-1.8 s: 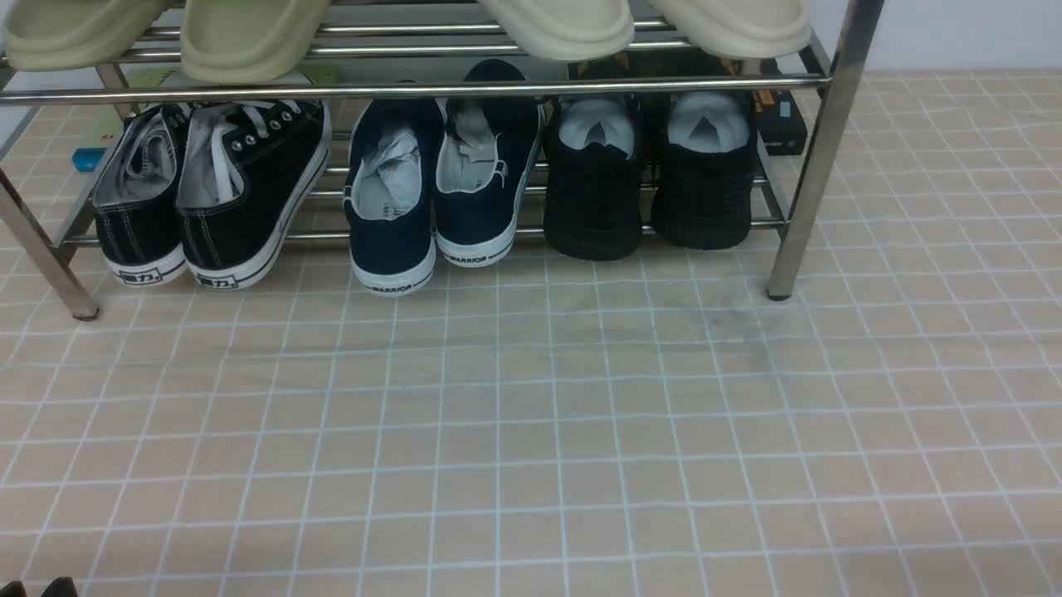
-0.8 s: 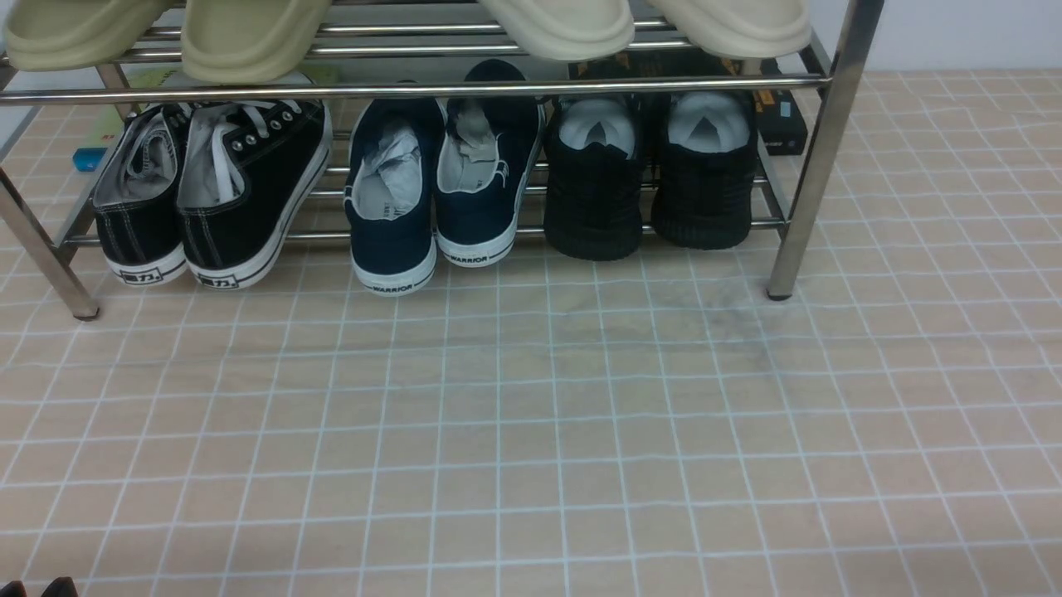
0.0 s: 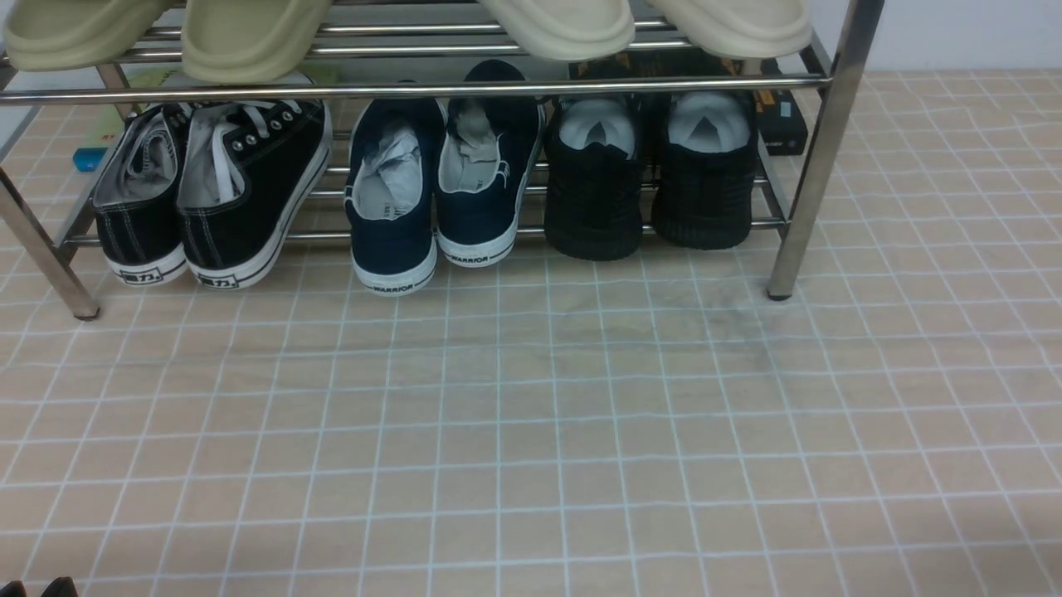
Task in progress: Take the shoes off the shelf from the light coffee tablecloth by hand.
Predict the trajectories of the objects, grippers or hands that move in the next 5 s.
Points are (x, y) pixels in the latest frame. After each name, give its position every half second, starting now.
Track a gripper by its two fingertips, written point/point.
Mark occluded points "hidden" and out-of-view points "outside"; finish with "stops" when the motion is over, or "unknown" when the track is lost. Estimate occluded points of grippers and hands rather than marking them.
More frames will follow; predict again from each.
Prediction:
black knit sneaker: (596, 166) (596, 166) (596, 166) (596, 166) (596, 166) (596, 166) (596, 166) (609, 172) (616, 196) (609, 129) (665, 267)
robot's right gripper: outside outside (964, 440)/(966, 440) (637, 306)/(638, 306) (576, 167)/(589, 162) (545, 156)/(591, 136) (549, 188)/(592, 166) (580, 179)/(583, 178) (600, 171)/(604, 169) (629, 28)/(633, 26) (674, 246)/(679, 242)

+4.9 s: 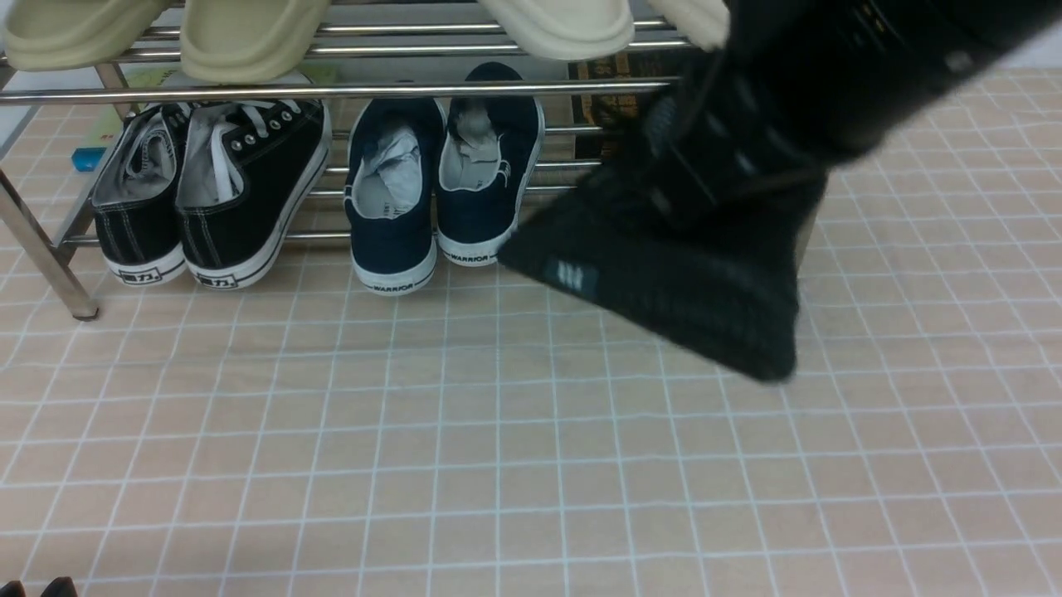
black knit sneaker: (667, 257) (657, 307) (650, 333) (647, 323) (622, 381) (596, 441) stops
black knit sneaker: hidden hidden hidden hidden hidden (704, 156) (704, 156) (704, 156) (704, 156) (705, 158) (724, 189)
robot's right gripper: (659, 189)/(664, 185) (651, 348)/(655, 344) (615, 305)/(619, 300) (619, 295)/(623, 291) (571, 412)/(577, 406) (540, 458)/(586, 418) (652, 271)/(654, 270) (632, 177)/(688, 151) (622, 145)/(682, 125) (640, 178)/(693, 156) (700, 168)/(703, 166)

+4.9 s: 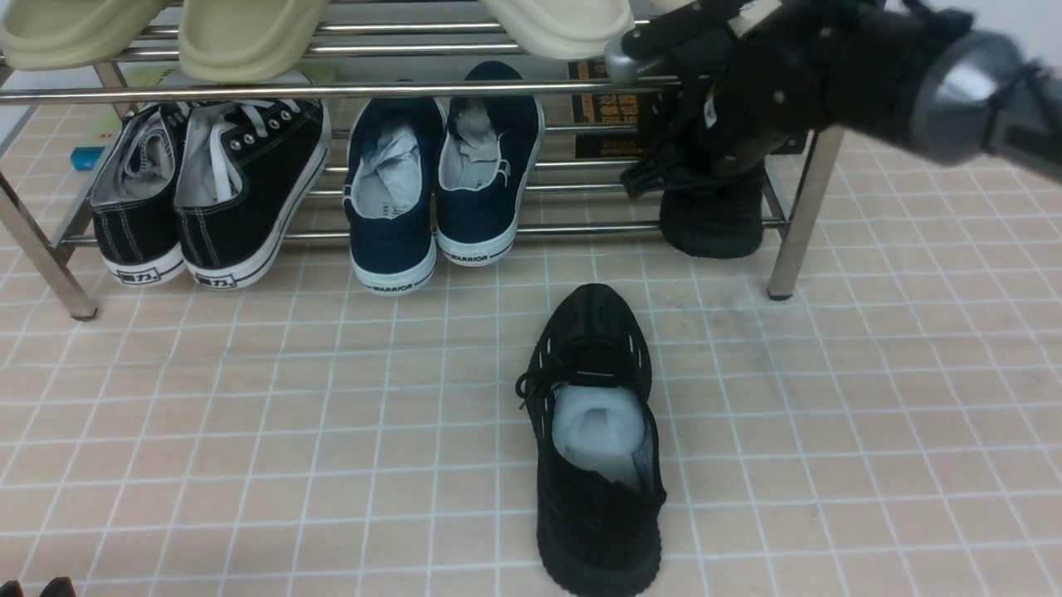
black knit sneaker: (709, 168) (786, 277) (833, 351) (768, 297) (750, 312) (733, 340) (717, 368) (707, 385) stops
robot's right gripper: (687, 170)/(690, 169) (783, 188)/(787, 186) (812, 330)/(815, 328) (767, 258)/(771, 256) (737, 288)/(740, 285) (699, 375)/(707, 370) (690, 352)/(737, 321) (859, 144)/(859, 144) outside outside outside

